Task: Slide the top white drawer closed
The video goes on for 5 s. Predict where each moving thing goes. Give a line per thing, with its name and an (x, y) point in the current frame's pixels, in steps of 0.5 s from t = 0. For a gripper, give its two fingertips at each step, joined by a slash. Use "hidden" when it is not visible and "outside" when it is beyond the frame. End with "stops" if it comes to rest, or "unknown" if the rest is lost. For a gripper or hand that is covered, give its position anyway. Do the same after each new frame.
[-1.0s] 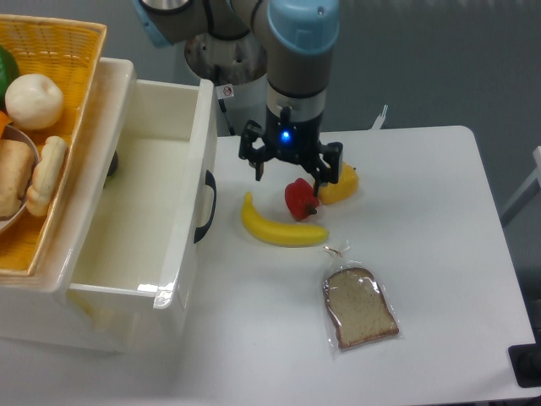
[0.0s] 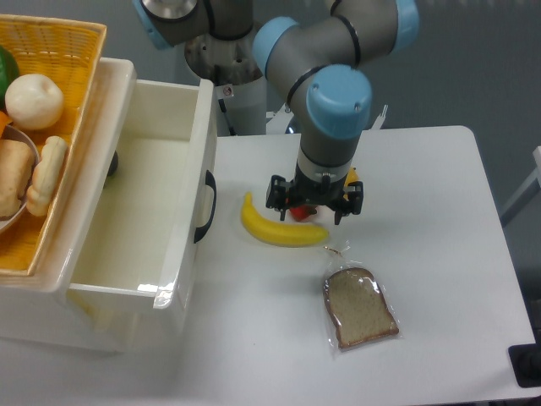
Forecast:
white drawer with black handle: (145, 198) (145, 198) (144, 198) (141, 198) (129, 197) (112, 196) (98, 195) (90, 195) (86, 194) (82, 194) (81, 194)
gripper: (335, 220)/(285, 218) (310, 224)/(263, 219) (278, 228)/(232, 219) (270, 226)/(224, 217) (261, 224)/(215, 214) (244, 225)/(198, 212) (229, 226)/(183, 211) (223, 225)/(176, 210) (221, 225)/(175, 210) (216, 226)/(170, 210) (215, 226)/(169, 210)

